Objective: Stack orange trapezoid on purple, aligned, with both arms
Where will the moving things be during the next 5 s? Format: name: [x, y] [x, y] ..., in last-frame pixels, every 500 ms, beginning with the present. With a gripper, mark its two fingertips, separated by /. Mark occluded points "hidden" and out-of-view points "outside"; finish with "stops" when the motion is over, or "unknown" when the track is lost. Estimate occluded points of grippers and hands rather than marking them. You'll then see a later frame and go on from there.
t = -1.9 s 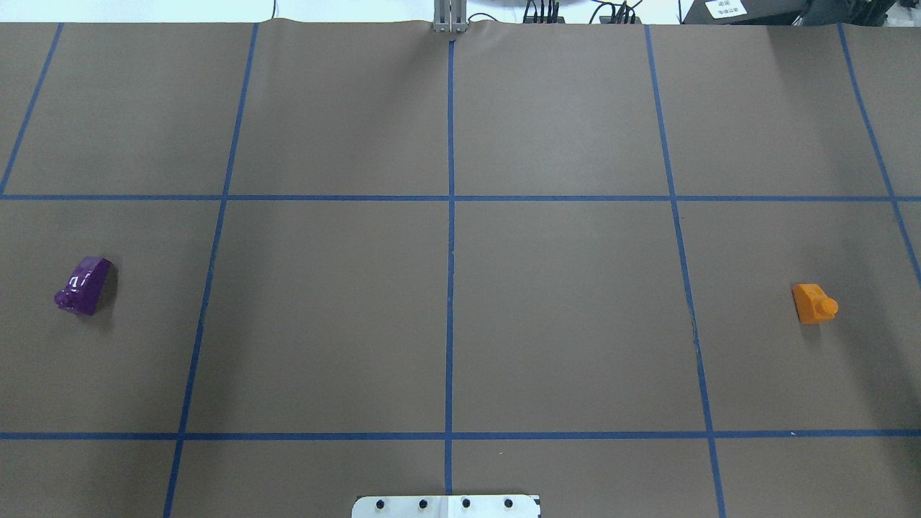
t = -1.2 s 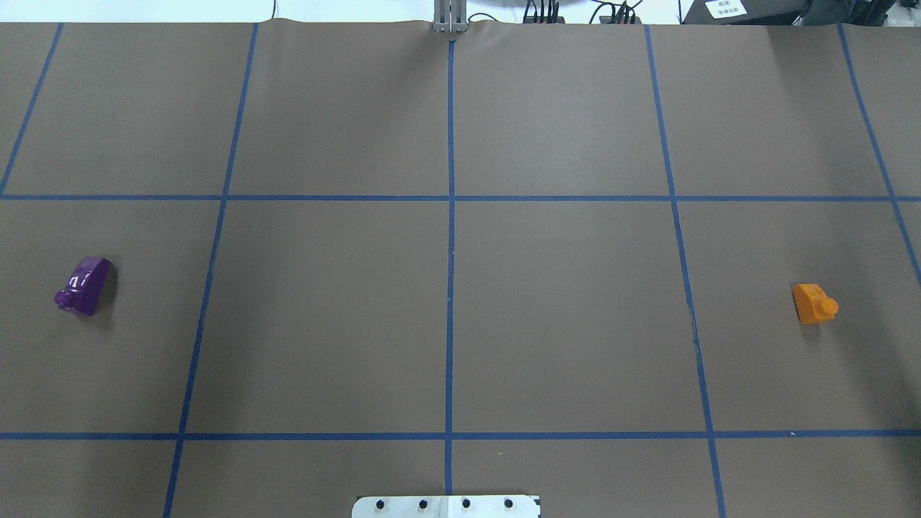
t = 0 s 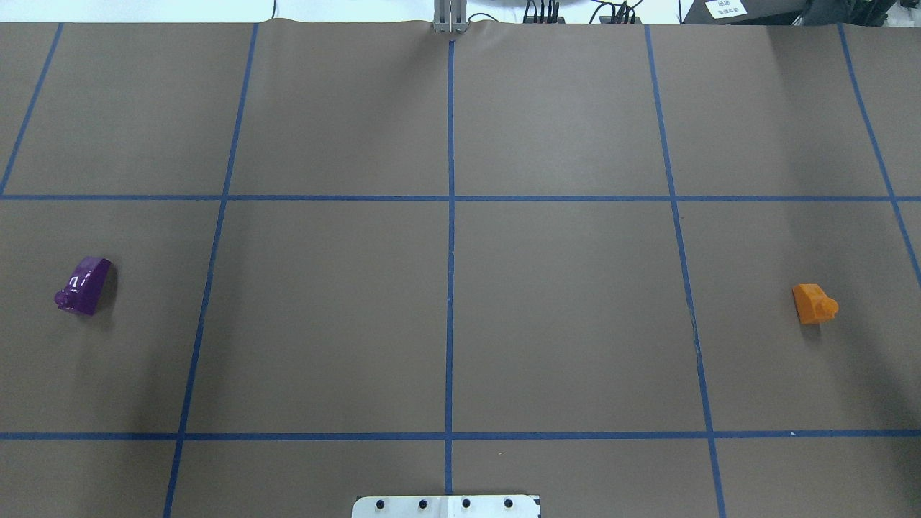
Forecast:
purple trapezoid block: [83, 285] [83, 285] [83, 285] [83, 285] [83, 285] [87, 282] [130, 265] [265, 278] [383, 292] [434, 292] [444, 293]
robot's left gripper: outside outside/[36, 275] [44, 272]/[93, 284] [68, 276]/[106, 286] [73, 280]/[101, 287] [81, 280]/[99, 285] [115, 260]/[135, 264] [262, 276]/[283, 277] [392, 292]/[413, 293] [434, 290]/[455, 291] [438, 292]/[458, 293]

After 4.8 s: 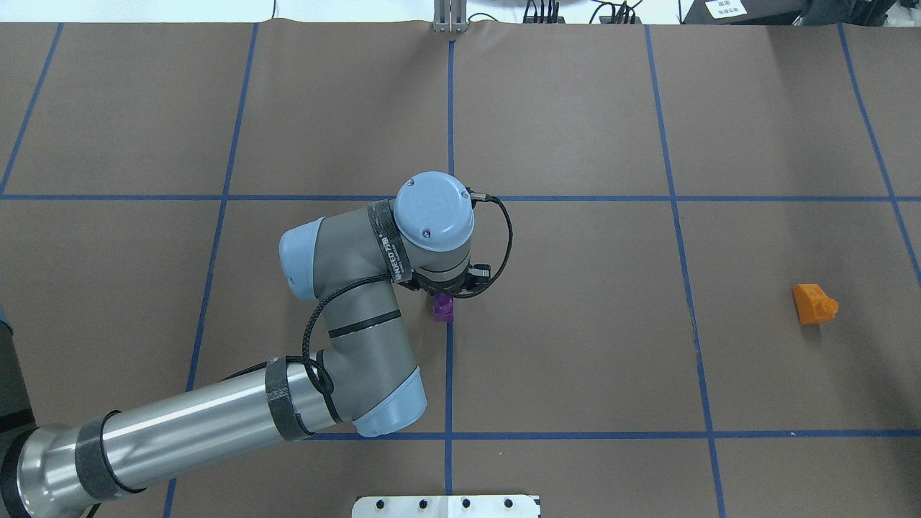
robot's left gripper: [438, 291]/[458, 292] [440, 295]/[460, 296] [441, 298]/[461, 300] [444, 300]/[464, 302] [446, 300]/[467, 301] [430, 291]/[481, 294] [349, 260]/[408, 272] [146, 202]/[201, 229] [7, 164]/[59, 198] outside/[42, 197] outside/[43, 197]
robot's right gripper: outside outside outside outside outside outside outside [902, 265]/outside [843, 280]/[895, 274] [786, 288]/[836, 287] [789, 298]/[836, 297]

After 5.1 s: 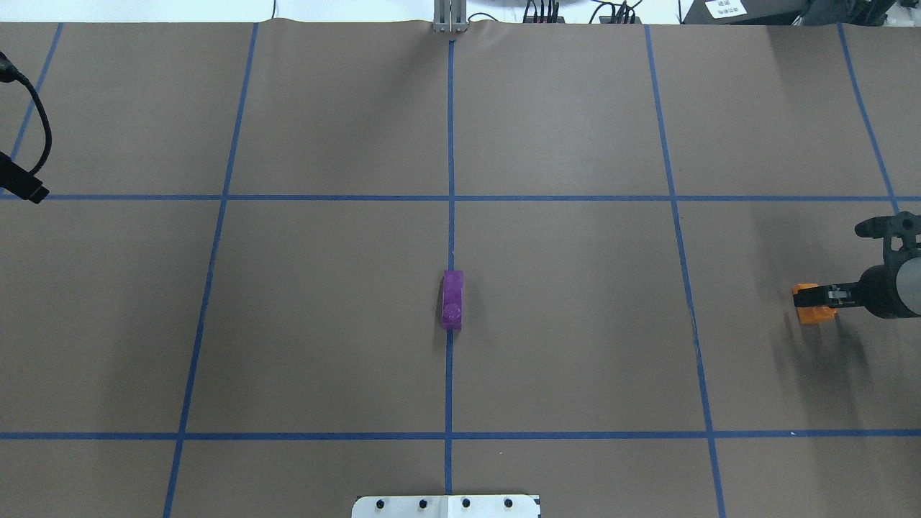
orange trapezoid block: [815, 304] [821, 303] [811, 301] [768, 276] [652, 256] [534, 269] [466, 291] [451, 304] stops
robot's left gripper: outside/[43, 197] outside/[44, 197] outside/[44, 197] outside outside outside outside stops
robot's right gripper: [793, 301]/[840, 299] [808, 306]/[828, 306] [802, 307]/[820, 306] [754, 280]/[772, 279] [644, 245]/[664, 246] [512, 271]/[535, 273] [440, 290]/[463, 291] [439, 307]/[461, 308] stops

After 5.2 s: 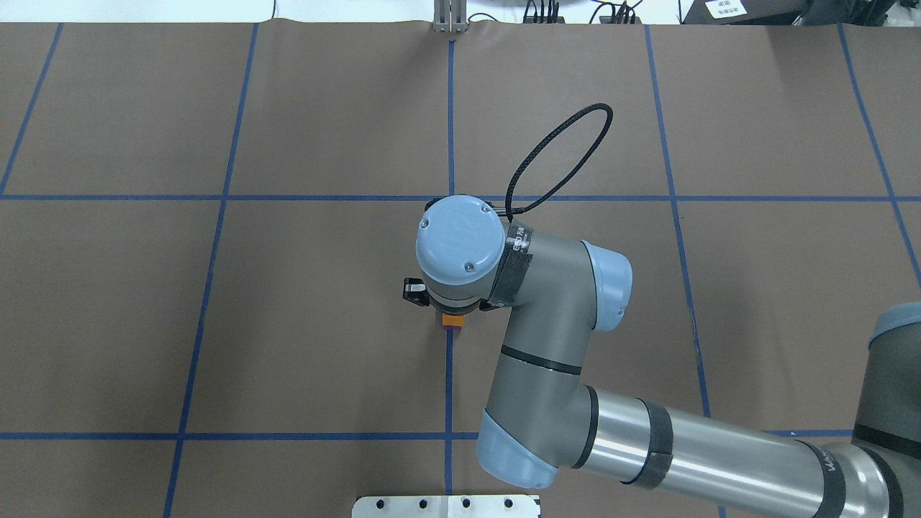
robot's right gripper: [442, 306]/[463, 307] [442, 305]/[464, 306] [443, 305]/[464, 307] [444, 304]/[465, 306] [445, 303]/[466, 304] [441, 303]/[462, 303] [442, 304]/[463, 305] [444, 305]/[466, 305] [424, 299]/[480, 300] [465, 253]/[524, 255] [629, 195]/[685, 188]

